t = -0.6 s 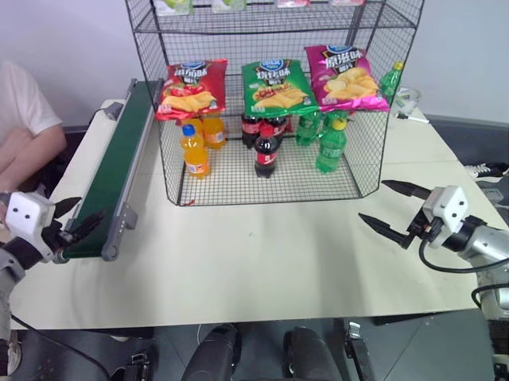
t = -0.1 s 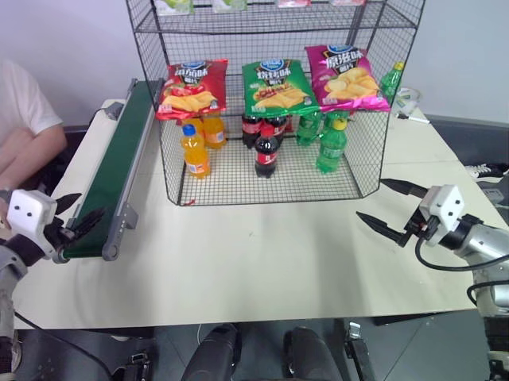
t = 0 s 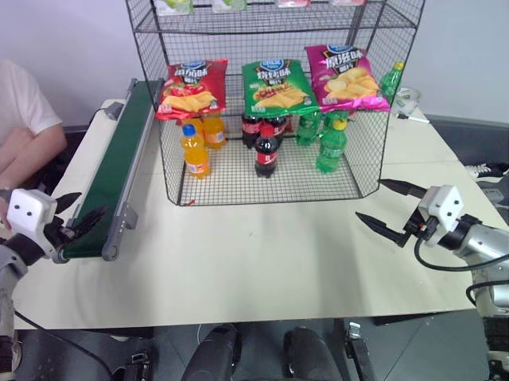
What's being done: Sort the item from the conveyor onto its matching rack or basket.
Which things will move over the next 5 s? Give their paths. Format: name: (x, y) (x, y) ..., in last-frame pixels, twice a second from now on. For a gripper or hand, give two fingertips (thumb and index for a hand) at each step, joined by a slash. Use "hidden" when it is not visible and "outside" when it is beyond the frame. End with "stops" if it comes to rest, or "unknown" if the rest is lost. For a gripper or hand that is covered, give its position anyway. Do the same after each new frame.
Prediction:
red chip bag: (192, 90) (192, 90) (192, 90) (172, 90) (71, 93) (73, 73) (138, 72) (137, 96) (132, 107) (127, 120) (121, 135)
left gripper: (82, 193)/(107, 208) (84, 195)/(109, 209) (86, 197)/(111, 210) (87, 198)/(112, 211) (87, 206)/(109, 219) (82, 214)/(105, 225) (78, 210)/(103, 220) (71, 208)/(104, 225) (57, 217)/(97, 240) (43, 229)/(81, 257) (40, 232)/(74, 259)
right gripper: (379, 181)/(355, 212) (375, 181)/(352, 212) (372, 181)/(350, 213) (368, 180)/(347, 212) (365, 180)/(344, 211) (359, 178)/(339, 210) (352, 178)/(332, 210) (341, 181)/(323, 214) (311, 197)/(301, 234) (280, 216)/(278, 256) (277, 211)/(274, 250)
hand on the right: (28, 129)/(34, 137) (26, 110)/(34, 119) (24, 91)/(34, 102) (64, 100)/(79, 108) (32, 142)/(44, 149) (62, 106)/(66, 110) (128, 77)/(131, 74) (73, 110)/(79, 114) (14, 125)/(21, 136) outside (33, 122)/(41, 133)
hand on the left: (18, 210)/(18, 225) (19, 209)/(20, 224) (20, 208)/(23, 223) (21, 207)/(24, 222) (21, 207)/(24, 222) (28, 206)/(32, 217) (32, 207)/(37, 215) stops

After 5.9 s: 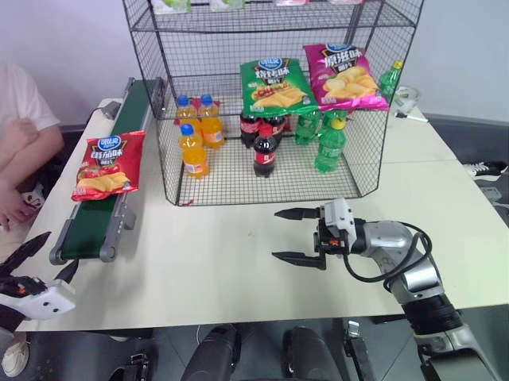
red chip bag: (110, 165) (101, 189) (93, 212) (87, 229) (85, 218) (104, 177) (177, 113) (192, 88) (198, 94) (196, 87) (195, 86)
left gripper: (51, 231)/(79, 258) (53, 228)/(80, 256) (58, 227)/(84, 255) (67, 225)/(85, 248) (81, 227)/(82, 234) (94, 174)/(95, 182) (165, 103)/(165, 111) (186, 82)/(186, 90) (198, 102)/(196, 108) (193, 95)/(192, 102) (184, 67)/(192, 105)
right gripper: (274, 214)/(271, 253) (273, 214)/(270, 254) (272, 213)/(269, 254) (271, 212)/(269, 253) (274, 208)/(270, 248) (299, 170)/(280, 205) (323, 146)/(293, 173) (323, 144)/(291, 170) (320, 144)/(289, 171) (316, 148)/(286, 175) (313, 152)/(285, 178)

